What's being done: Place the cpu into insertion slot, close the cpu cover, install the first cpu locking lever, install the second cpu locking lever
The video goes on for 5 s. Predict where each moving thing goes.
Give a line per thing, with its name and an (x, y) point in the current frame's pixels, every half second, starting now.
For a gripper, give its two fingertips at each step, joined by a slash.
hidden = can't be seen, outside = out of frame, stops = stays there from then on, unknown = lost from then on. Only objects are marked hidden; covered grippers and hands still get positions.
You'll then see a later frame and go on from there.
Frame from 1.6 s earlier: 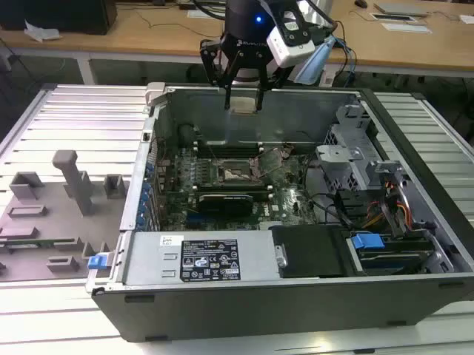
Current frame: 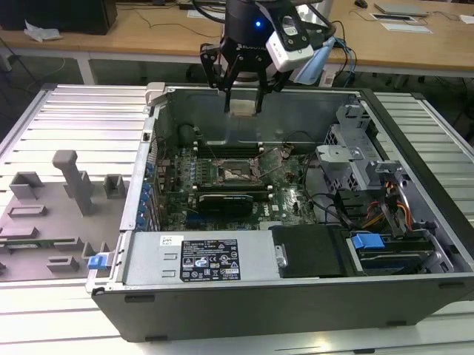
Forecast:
square silver CPU chip: (242, 108) (242, 112) (242, 116) (241, 120) (241, 124) (240, 127) (239, 133) stops
gripper: (255, 112)/(229, 111) (255, 116)/(229, 115) (255, 119)/(229, 118) (254, 124)/(228, 123) (253, 128)/(228, 127) (253, 131)/(228, 130) (252, 137)/(227, 136) (252, 138)/(228, 136) (253, 139)/(229, 135) stops

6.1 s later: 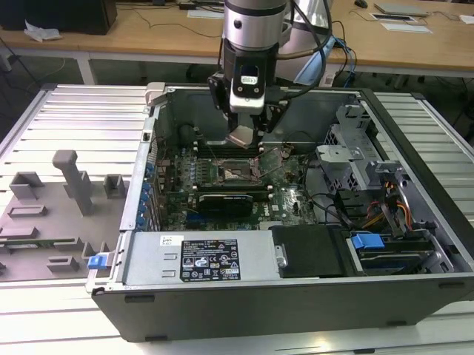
square silver CPU chip: (241, 137) (242, 137) (242, 138) (242, 139) (242, 141) (242, 143) (242, 145) (242, 149) (242, 152) (242, 156) (242, 160)
gripper: (255, 144)/(235, 134) (255, 146)/(236, 134) (255, 147)/(238, 134) (255, 149)/(240, 135) (254, 151)/(242, 136) (253, 153)/(244, 137) (252, 155)/(245, 139) (251, 161)/(246, 145) (249, 166)/(246, 149) (248, 169)/(245, 152) (247, 172)/(244, 156)

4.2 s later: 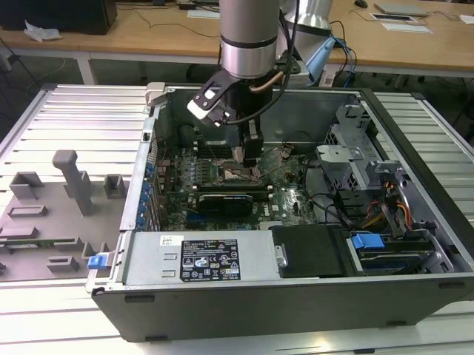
square silver CPU chip: (242, 154) (242, 158) (241, 161) (240, 164) (238, 166) (238, 167) stops
gripper: (249, 167)/(246, 150) (247, 170)/(245, 154) (246, 173)/(244, 157) (245, 175)/(242, 159) (241, 176)/(239, 161) (240, 177)/(238, 162) stops

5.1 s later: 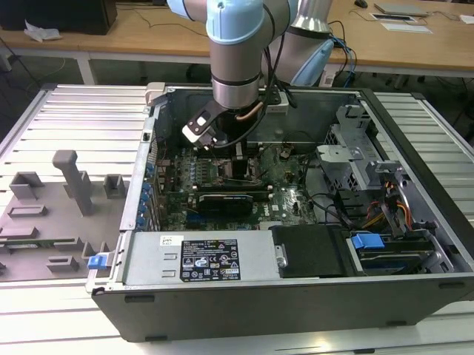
gripper: (239, 180)/(237, 165) (238, 181)/(237, 165) (239, 181)/(237, 163) (239, 177)/(237, 159) (239, 177)/(237, 159) (239, 173)/(238, 165) (238, 169)/(238, 169) (238, 169)/(238, 169) (238, 169)/(238, 169) (239, 164)/(239, 164) (239, 161)/(239, 160)

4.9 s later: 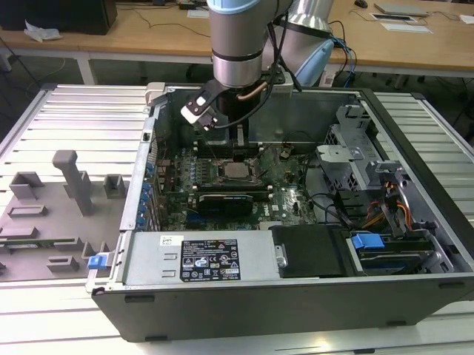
gripper: (239, 161)/(239, 160) (235, 160)/(235, 160) (235, 160)/(235, 160) (236, 157)/(236, 157) (236, 153)/(236, 152) (236, 153)/(236, 152) (236, 153)/(236, 152) (236, 153)/(236, 152) (238, 151)/(238, 150) (250, 151)/(250, 150) (262, 150)/(262, 150)

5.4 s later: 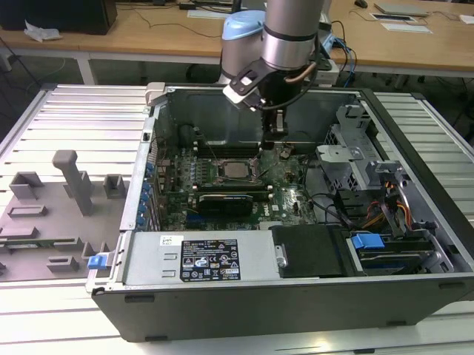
metal CPU socket cover: (255, 168) (255, 168) (255, 168) (255, 168) (255, 168) (254, 167) (253, 167) (252, 167) (248, 168) (244, 169) (240, 170)
thin metal CPU locking lever: (264, 152) (264, 152) (264, 152) (264, 152) (264, 152) (262, 152) (258, 151) (255, 150) (251, 151) (247, 151) (244, 152)
gripper: (267, 149)/(267, 149) (277, 149)/(277, 149) (284, 150)/(284, 149) (285, 153)/(284, 153) (284, 155)/(284, 155) (277, 155)/(277, 155) (273, 155)/(273, 155) (266, 155)/(266, 155) (255, 155)/(255, 155) (246, 157)/(246, 157) (240, 160)/(240, 159)

